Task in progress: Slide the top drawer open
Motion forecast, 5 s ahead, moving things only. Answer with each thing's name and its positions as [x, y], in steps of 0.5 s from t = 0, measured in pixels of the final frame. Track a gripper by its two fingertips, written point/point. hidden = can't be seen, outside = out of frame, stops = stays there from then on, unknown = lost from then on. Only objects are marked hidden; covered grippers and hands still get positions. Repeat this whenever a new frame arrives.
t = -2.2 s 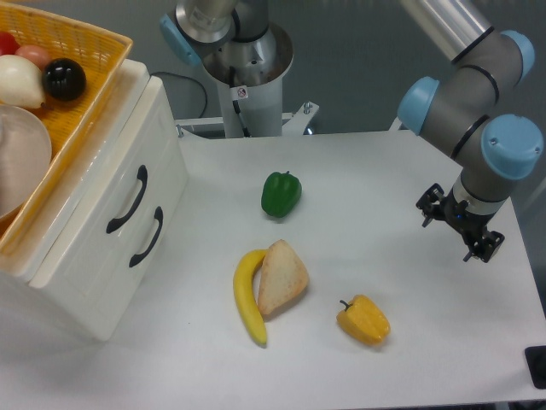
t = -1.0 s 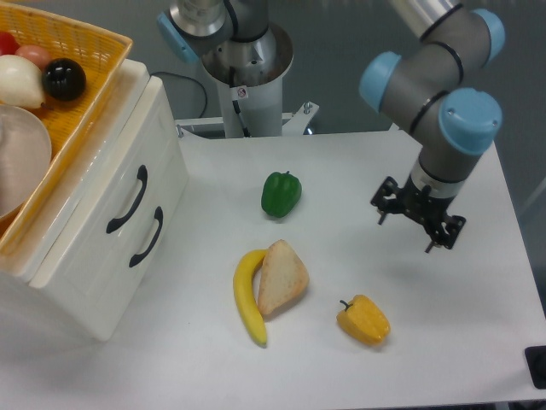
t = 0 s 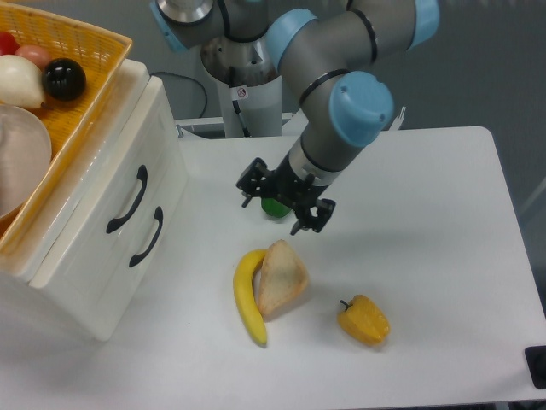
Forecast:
gripper: [290, 229]/[245, 204] [255, 228]/[211, 202] [236, 212]/[192, 185] [214, 212]/[169, 185] [196, 213]/[152, 185] [184, 216]/[140, 187] [184, 217]/[141, 188] [183, 217]/[140, 188] [177, 226]/[133, 198] stops

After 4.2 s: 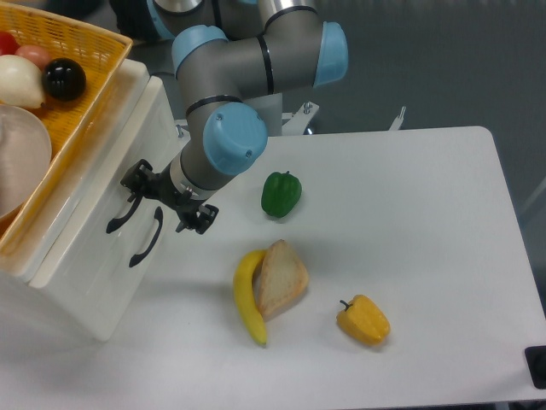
white drawer with black handle: [58, 185] [58, 185] [58, 185] [59, 186] [60, 187] [61, 187] [66, 188] [71, 189] [78, 190] [89, 192] [96, 194]
gripper: [177, 226]/[133, 198] [177, 225]/[133, 197] [175, 226]/[132, 198] [173, 230]/[130, 202] [176, 233]/[133, 205] [179, 236]/[136, 207] [180, 237]/[137, 208] [188, 237]/[146, 209] [194, 239]/[152, 210] [208, 239]/[166, 210] [217, 241]/[175, 212]

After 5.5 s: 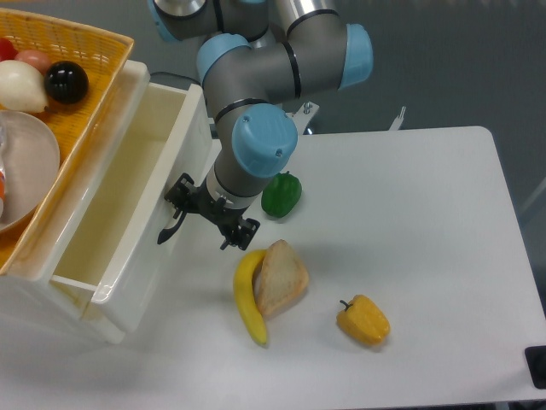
white drawer with black handle: [101, 196] [108, 198] [116, 199] [122, 201] [128, 202] [132, 204] [137, 205] [142, 206] [146, 206] stops
gripper: [222, 243]/[179, 215] [230, 244]/[187, 216] [239, 245]/[196, 217] [248, 246]/[205, 218] [254, 247]/[211, 220] [258, 249]/[214, 222] [263, 250]/[219, 223] [270, 251]/[226, 225] [275, 253]/[231, 226] [278, 252]/[234, 226] [280, 253]/[236, 226]

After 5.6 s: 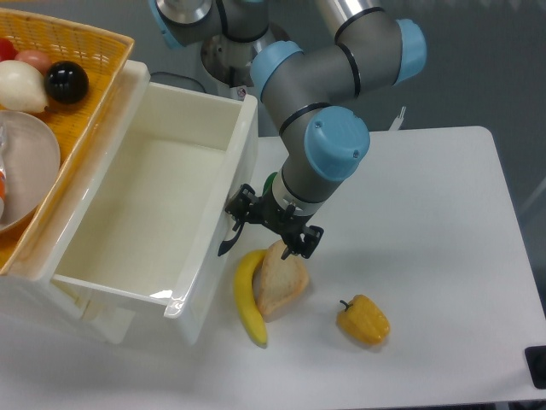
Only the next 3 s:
gripper: [283, 253]/[239, 227] [278, 254]/[234, 228] [280, 252]/[236, 227] [276, 250]/[232, 224] [274, 249]/[230, 224] [279, 248]/[234, 223] [300, 250]/[254, 225]

